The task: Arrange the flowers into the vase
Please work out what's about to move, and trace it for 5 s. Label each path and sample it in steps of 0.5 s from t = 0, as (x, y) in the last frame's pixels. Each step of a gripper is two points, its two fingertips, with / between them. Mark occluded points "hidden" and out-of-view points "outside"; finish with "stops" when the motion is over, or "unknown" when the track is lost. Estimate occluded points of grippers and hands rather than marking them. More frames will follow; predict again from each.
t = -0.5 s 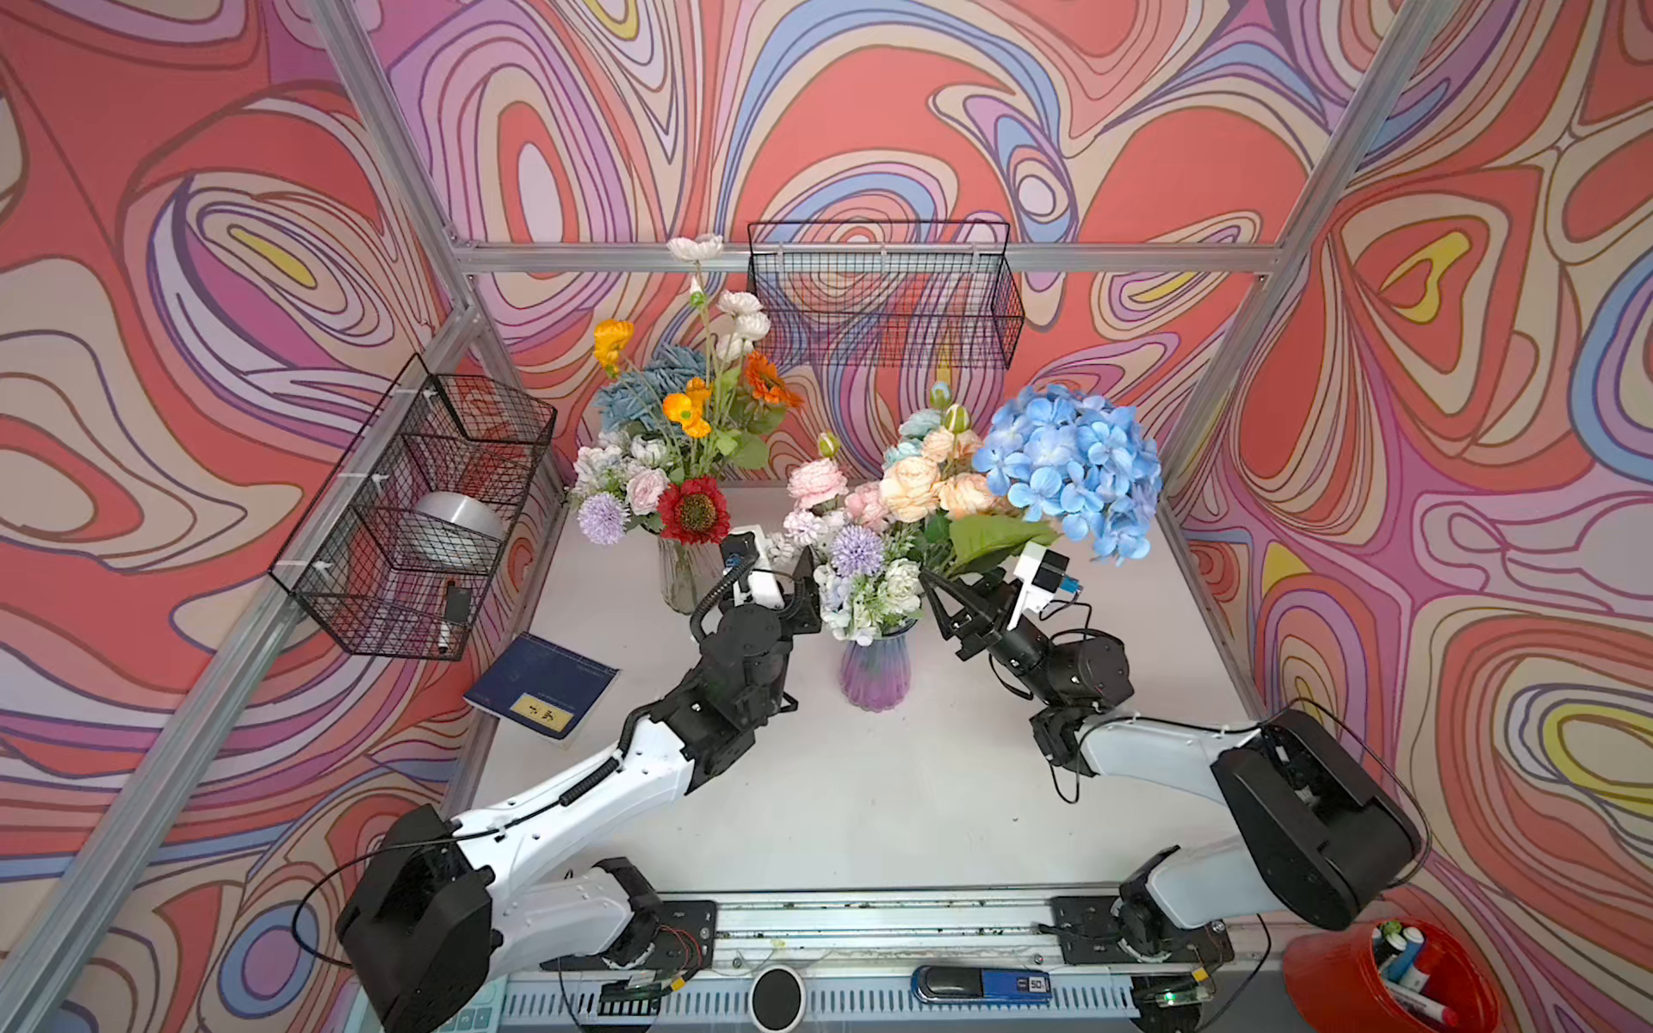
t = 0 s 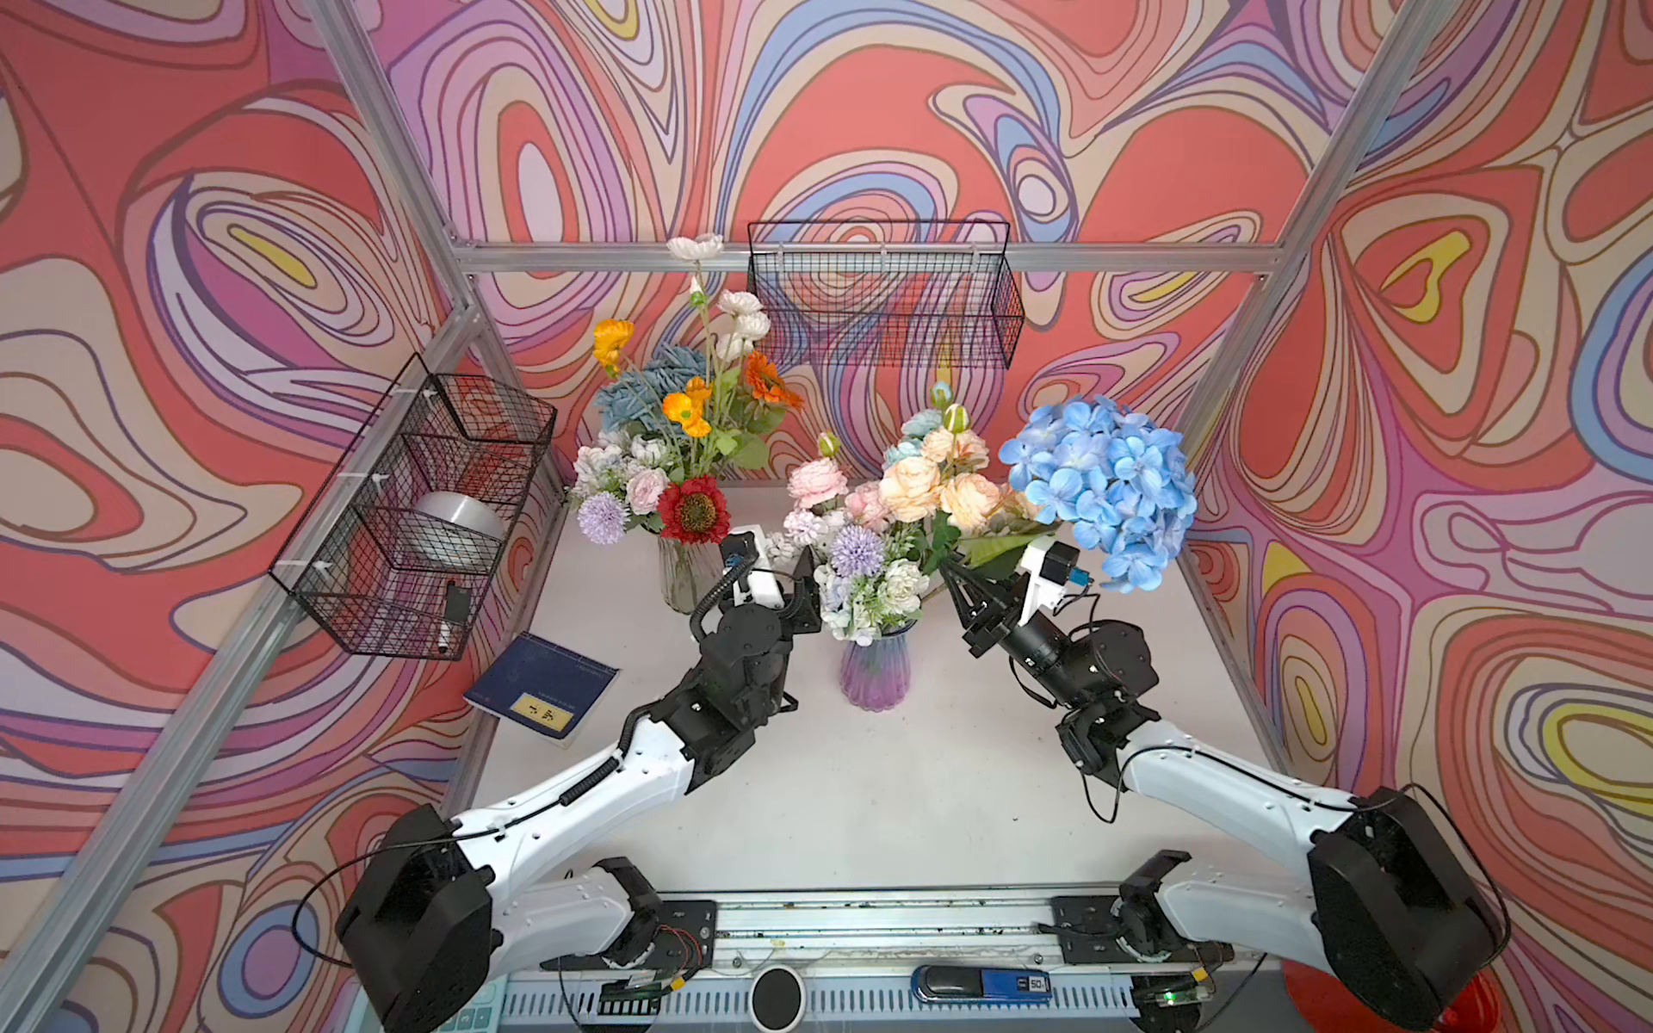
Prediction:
blue hydrangea stem: (1087, 498) (1059, 503) (1031, 507) (1027, 516) (1021, 512) (1028, 518) (1030, 525) (1030, 527) (1029, 520) (1026, 507) (1039, 507)
white and lavender flower bunch: (852, 573) (859, 583) (865, 593) (872, 598) (882, 605) (881, 607) (881, 607) (881, 607) (878, 599) (874, 587) (887, 572)
robot's left gripper: (762, 553)/(809, 548) (762, 553)/(809, 548) (764, 554)/(812, 549) (761, 558)/(819, 552) (751, 564)/(819, 559) (749, 572)/(820, 570) (746, 560)/(817, 560) (727, 548)/(795, 543) (722, 574)/(786, 561) (717, 584)/(780, 570) (712, 589)/(775, 574)
robot's right gripper: (941, 562)/(947, 556) (915, 579)/(919, 577) (900, 605)/(921, 588) (929, 606)/(955, 587) (945, 584)/(958, 576) (937, 586)/(949, 580) (952, 632)/(987, 611) (904, 680)/(934, 652) (877, 659)/(922, 620) (860, 628)/(903, 593) (866, 620)/(900, 596)

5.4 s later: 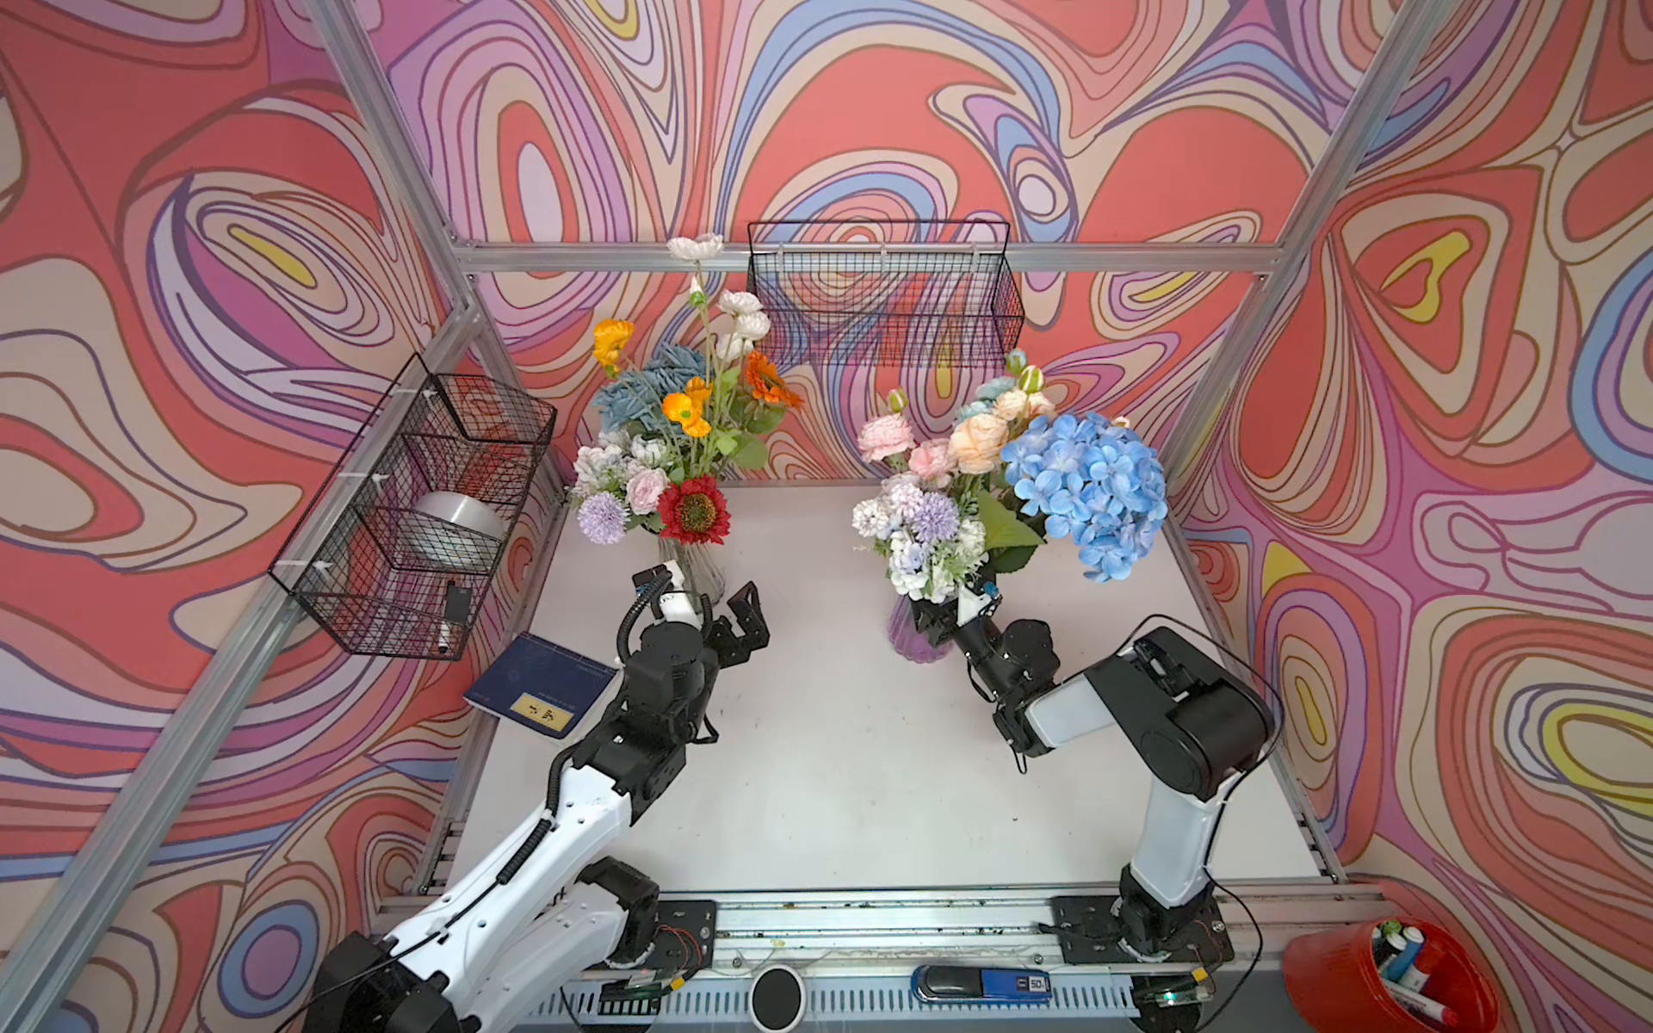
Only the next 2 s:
blue hydrangea stem: (1074, 498) (1064, 465) stops
purple glass vase: (925, 617) (925, 584) stops
white and lavender flower bunch: (922, 535) (922, 501) stops
robot's left gripper: (691, 605)/(753, 585) (664, 637)/(726, 612) (618, 651)/(685, 619) (635, 634)/(703, 630) (642, 626)/(706, 629)
robot's right gripper: (906, 578)/(942, 561) (900, 546)/(951, 524) (926, 593)/(976, 574) (1018, 580)/(1082, 583) (1051, 607)/(1111, 615)

